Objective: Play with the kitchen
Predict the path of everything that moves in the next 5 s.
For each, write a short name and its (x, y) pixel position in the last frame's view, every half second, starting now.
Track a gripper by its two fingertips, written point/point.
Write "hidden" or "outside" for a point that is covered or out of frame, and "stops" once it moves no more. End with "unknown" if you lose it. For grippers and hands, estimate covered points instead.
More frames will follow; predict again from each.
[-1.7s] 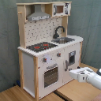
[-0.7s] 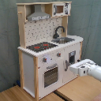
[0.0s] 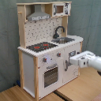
white robot gripper: (69, 56)/(78, 53) (69, 50)/(77, 46) (68, 44)/(76, 41) (67, 40)/(75, 36) (65, 36)/(72, 33) (62, 32)/(69, 29) (61, 27)/(68, 24) (61, 23)/(67, 21) (61, 21)/(67, 19) (60, 18)/(66, 17) (58, 16)/(64, 15)

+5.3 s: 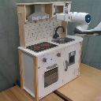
white toy microwave door: (61, 9) (61, 9) (61, 9) (61, 9) (61, 9) (61, 9) (62, 9) (63, 10) (64, 10) (64, 10) (63, 10)
white robot gripper: (56, 15)/(62, 14) (54, 14)/(61, 14) (53, 13)/(60, 13) (53, 13)/(58, 12) (54, 12)/(56, 12) (55, 12)/(56, 12) (57, 12)/(58, 11) (59, 12)/(60, 11) (61, 12)/(62, 11) (60, 11)/(65, 10) (59, 10)/(65, 10)

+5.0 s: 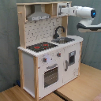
white robot gripper: (59, 10)/(65, 10) (60, 7)/(66, 7) (60, 3)/(66, 3) (59, 3)/(65, 3) (57, 2)/(63, 3) (56, 3)/(62, 3) (56, 3)/(61, 3) (55, 3)/(61, 4) (54, 4)/(60, 4) (53, 4)/(59, 5) (53, 5)/(58, 5)

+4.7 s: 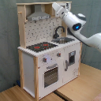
white toy microwave door: (62, 9) (62, 9) (62, 9) (62, 9) (62, 9) (62, 9) (62, 9) (62, 9) (62, 9) (63, 10) (65, 10)
white robot gripper: (53, 5)/(58, 5) (52, 5)/(58, 6) (52, 6)/(57, 6) (52, 6)/(57, 6) (53, 6)/(57, 6) (53, 6)/(57, 6) (53, 6)/(56, 7) (53, 7)/(56, 7) (54, 7)/(57, 7) (56, 7)/(59, 7) (59, 7)/(62, 7)

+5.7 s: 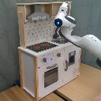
white toy microwave door: (67, 10) (70, 10) (72, 10) (74, 10) (76, 10) (77, 10) stops
white robot gripper: (65, 6)/(67, 7) (68, 5)/(71, 6) (72, 5)/(75, 6) (75, 5)/(78, 6) (77, 5)/(79, 5) (80, 4)/(82, 5) (81, 4)/(83, 4) (79, 4)/(81, 5) (74, 4)/(77, 5) (68, 7)/(72, 7) (62, 9)/(67, 10)

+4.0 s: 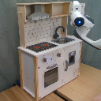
white robot gripper: (74, 4)/(77, 5) (68, 7)/(72, 7) (62, 9)/(67, 10) (57, 14)/(62, 15) (54, 23)/(60, 24) (52, 34)/(59, 34) (52, 45)/(59, 46) (55, 55)/(63, 55) (59, 62)/(66, 61) (60, 63)/(68, 61) (61, 62)/(69, 59)

